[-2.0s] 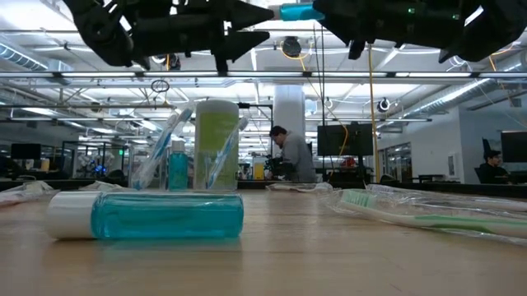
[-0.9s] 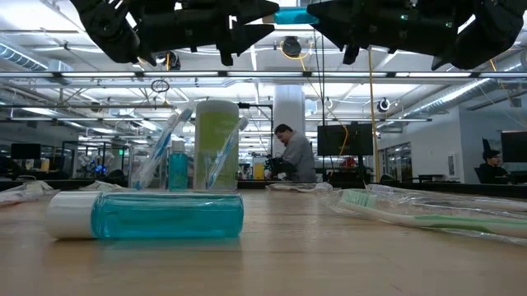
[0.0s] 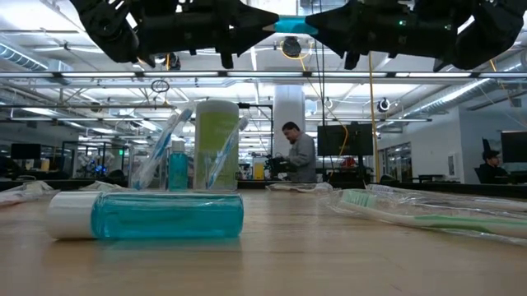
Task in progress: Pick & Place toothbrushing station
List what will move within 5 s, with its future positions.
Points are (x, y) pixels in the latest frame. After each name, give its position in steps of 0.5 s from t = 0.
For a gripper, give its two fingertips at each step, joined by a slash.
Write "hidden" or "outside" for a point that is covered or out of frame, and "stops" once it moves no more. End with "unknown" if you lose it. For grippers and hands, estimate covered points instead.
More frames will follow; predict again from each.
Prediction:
small blue mouthwash bottle: (290, 25) (292, 41) (250, 65) (198, 100) (190, 113) (182, 126) (181, 139) (184, 151) (187, 163) stops
robot's left gripper: (276, 26)/(277, 16) (277, 36)/(279, 29) (239, 56)/(242, 51) (193, 89)/(196, 86) (192, 115)/(195, 114) (179, 110)/(182, 109) (175, 130)/(178, 130) (173, 141)/(174, 141) (175, 140)/(174, 141) (203, 127)/(205, 127) (213, 125)/(214, 126)
robot's right gripper: (304, 22)/(305, 30) (303, 36)/(305, 47) (315, 65)/(321, 71) stops

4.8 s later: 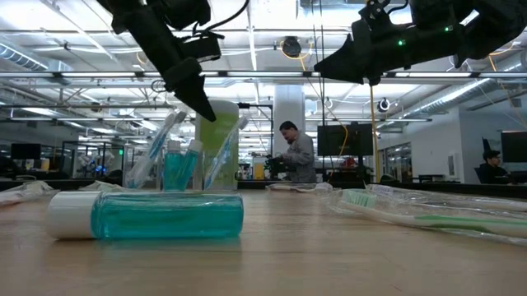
small blue mouthwash bottle: (188, 165) (188, 165) (188, 165) (187, 166) (198, 150) (197, 147) (196, 150) (193, 159) (189, 164) stops
robot's left gripper: (214, 120)/(214, 120) (209, 141)/(208, 144) (199, 146)/(198, 149) (200, 147)/(199, 148) (206, 130)/(208, 130) (201, 124)/(206, 125) (200, 125)/(208, 127) (199, 139)/(206, 142) (190, 146)/(196, 149) (181, 141)/(190, 147) (196, 90)/(206, 90)

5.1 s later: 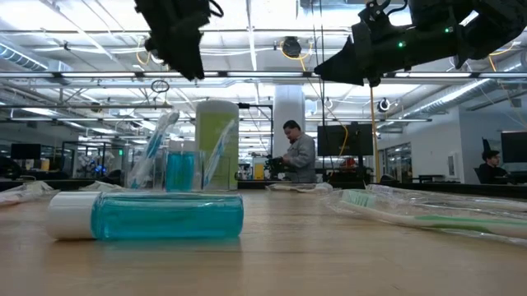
wrapped grey and white toothbrush: (300, 187) (300, 187) (300, 187) (298, 187) (296, 187) (290, 170) (286, 113) (259, 89) (224, 101) (220, 93) (219, 88)
robot's left gripper: (194, 80)/(204, 79) (185, 77)/(194, 75) (182, 64)/(190, 61) (182, 66)/(191, 64) (182, 67)/(191, 64) (184, 72)/(193, 68) (197, 82)/(204, 77) (227, 55)/(231, 43) (234, 41)/(234, 24) (244, 88)/(243, 79) (236, 103)/(236, 95)
robot's right gripper: (316, 71)/(321, 77) (320, 97)/(326, 100) (312, 159)/(322, 162) (314, 191)/(326, 193) (315, 194)/(320, 195) (311, 180)/(312, 180) (313, 116)/(314, 115) (300, 92)/(299, 89) (272, 99)/(271, 96) (270, 94)/(269, 91) (268, 89)/(267, 85)

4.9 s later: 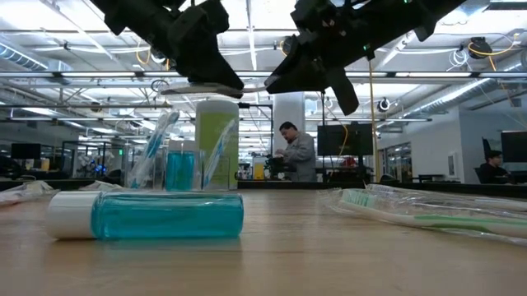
wrapped grey and white toothbrush: (219, 89) (217, 87) (214, 84) (214, 84) (214, 84) (212, 75) (209, 65) (207, 56) (222, 64) (233, 70) (225, 71)
robot's left gripper: (242, 96)/(242, 88) (239, 96)/(239, 92) (247, 70)/(245, 64) (258, 89)/(259, 81) (257, 93)/(258, 88) (258, 89)/(258, 88) (256, 90)/(256, 90) (241, 57)/(241, 57) (251, 34)/(251, 34) (255, 51)/(255, 50) (231, 48)/(231, 48)
robot's right gripper: (268, 90)/(267, 87) (268, 89)/(267, 86) (267, 88)/(266, 85) (267, 88)/(266, 85) (267, 88)/(266, 85) (267, 88)/(266, 85) (271, 85)/(270, 73) (299, 77)/(302, 67) (334, 58)/(337, 59) (345, 48)/(346, 50) (344, 50)/(345, 53)

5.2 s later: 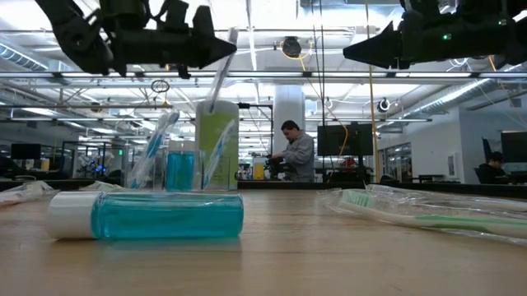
wrapped grey and white toothbrush: (221, 71) (224, 120) (223, 135) (220, 141) (217, 147) stops
robot's left gripper: (236, 47)/(236, 47) (240, 93)/(240, 93) (239, 114)/(240, 114) (229, 111)/(232, 111) (223, 123)/(226, 123) (220, 127)/(225, 127) (219, 117)/(229, 116) (221, 51)/(229, 43) (199, 59)/(205, 41) (104, 143)/(117, 125) (19, 183)/(47, 176)
robot's right gripper: (343, 51)/(345, 54) (343, 52)/(345, 54) (343, 53)/(345, 55) (343, 53)/(345, 55) (343, 53)/(345, 55) (343, 55)/(345, 57) (343, 57)/(345, 59) (344, 59)/(345, 61) (344, 65)/(345, 66) (344, 67)/(345, 64) (344, 57)/(345, 55)

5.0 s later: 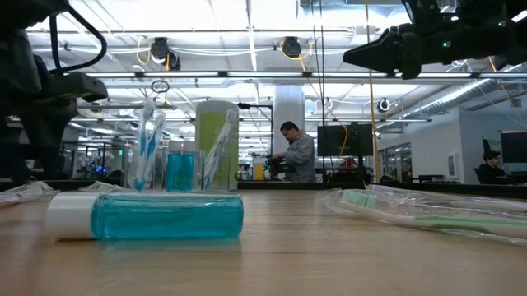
wrapped pink and white toothbrush: (16, 195) (16, 195) (15, 195) (24, 181) (41, 158) (64, 134) (111, 108) (158, 83) (182, 84) (192, 102) (159, 96)
robot's left gripper: (19, 183)/(47, 176) (3, 182)/(31, 179) (9, 190)/(37, 187) (8, 196)/(23, 195) (43, 190)/(53, 188) (142, 94)/(147, 91) (172, 63)/(176, 62) (192, 65)/(196, 65) (214, 62)/(217, 61) (212, 68)/(216, 67) (184, 61)/(188, 59)

